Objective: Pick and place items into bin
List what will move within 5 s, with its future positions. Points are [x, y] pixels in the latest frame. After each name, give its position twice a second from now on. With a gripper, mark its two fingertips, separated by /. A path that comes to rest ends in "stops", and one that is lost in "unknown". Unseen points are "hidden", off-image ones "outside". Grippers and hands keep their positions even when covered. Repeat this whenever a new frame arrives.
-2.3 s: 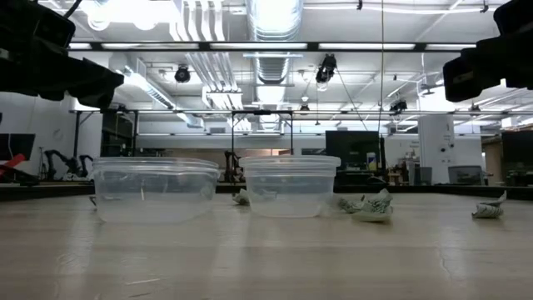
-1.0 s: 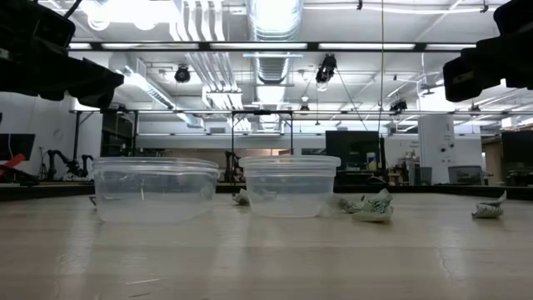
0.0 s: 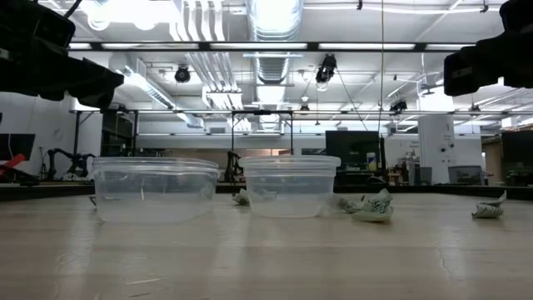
robot's right gripper: [474, 48]/[463, 52] outside outside outside [443, 8]/[437, 13] [475, 15]/[466, 23] [480, 76]/[467, 82] [510, 149]/[495, 152] [509, 163]/[463, 169] [520, 202]/[471, 202] [520, 230]/[478, 225]

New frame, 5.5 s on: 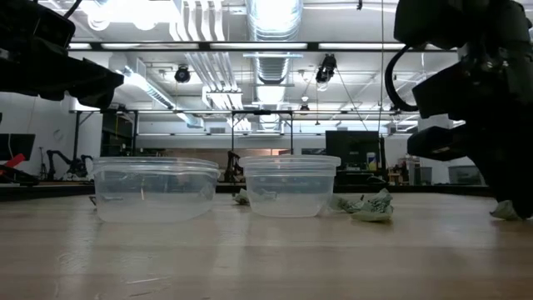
crumpled paper scrap: [507, 209] [398, 152] [298, 105] [280, 105] [282, 122] [292, 176] [296, 198] stops
crumpled paper scrap: [379, 201] [379, 201] [379, 201] [379, 201] [379, 201] [379, 201] [379, 201] [379, 201] [378, 201] [360, 169] [305, 81]
robot's right gripper: [519, 218]/[519, 218] [401, 161]/[401, 161] [289, 97]/[289, 97] [275, 107]/[275, 107] [274, 110]/[274, 110] [274, 114]/[274, 119] [362, 131]/[354, 135] [391, 161]/[380, 162] [387, 208]/[376, 206] [373, 191]/[372, 191] [302, 86]/[302, 86]

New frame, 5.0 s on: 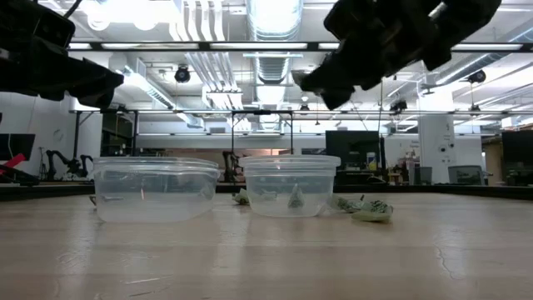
crumpled paper scrap: [296, 198] [296, 198] [296, 198] [296, 198] [306, 197] stops
crumpled paper scrap: [305, 81] [281, 81] [280, 92] [281, 201] stops
crumpled paper scrap: [372, 212] [372, 212] [372, 212] [372, 212] [372, 212] [372, 212] [374, 210] [380, 204] [387, 197] [373, 159] [322, 91]
robot's right gripper: [302, 86]/[302, 86] [273, 78]/[273, 78] [270, 89]/[269, 90] [275, 95]/[268, 104] [333, 103]/[318, 119] [412, 109]/[381, 123] [401, 137]/[371, 145] [396, 191]/[363, 192] [391, 219]/[378, 218] [367, 161]/[367, 161] [313, 89]/[313, 89]

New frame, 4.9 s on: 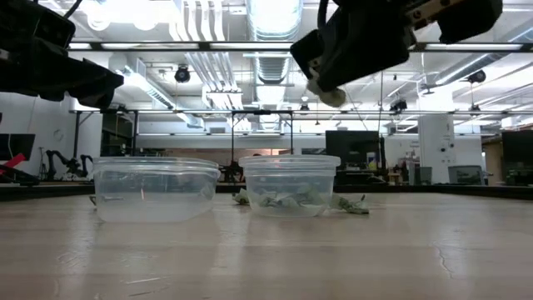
crumpled paper scrap: [326, 92] [303, 87] [303, 81] [305, 81] [308, 81] [308, 85] hidden [271, 199] stops
robot's right gripper: [318, 89]/[318, 89] [294, 84]/[294, 84] [296, 78]/[296, 78] [304, 74]/[304, 75] [302, 77]/[302, 78] [303, 77]/[302, 81] [293, 83]/[291, 94] [284, 94]/[283, 102] [306, 120]/[303, 124] [350, 152]/[345, 154] [355, 196]/[348, 195]

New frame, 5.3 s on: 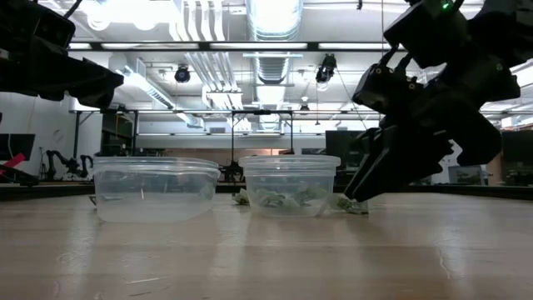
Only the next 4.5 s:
crumpled paper scrap: [348, 205] [348, 206] [347, 205] [346, 204] [345, 190] [340, 151] [330, 119] [314, 115] [301, 119] [293, 163]
robot's right gripper: [353, 196]/[347, 194] [347, 209]/[341, 206] [347, 218]/[343, 216] [343, 219]/[343, 219] [336, 193]/[336, 193] [322, 150]/[322, 150] [331, 109]/[331, 109] [306, 113]/[306, 113] [298, 117]/[298, 117] [299, 114]/[296, 119]

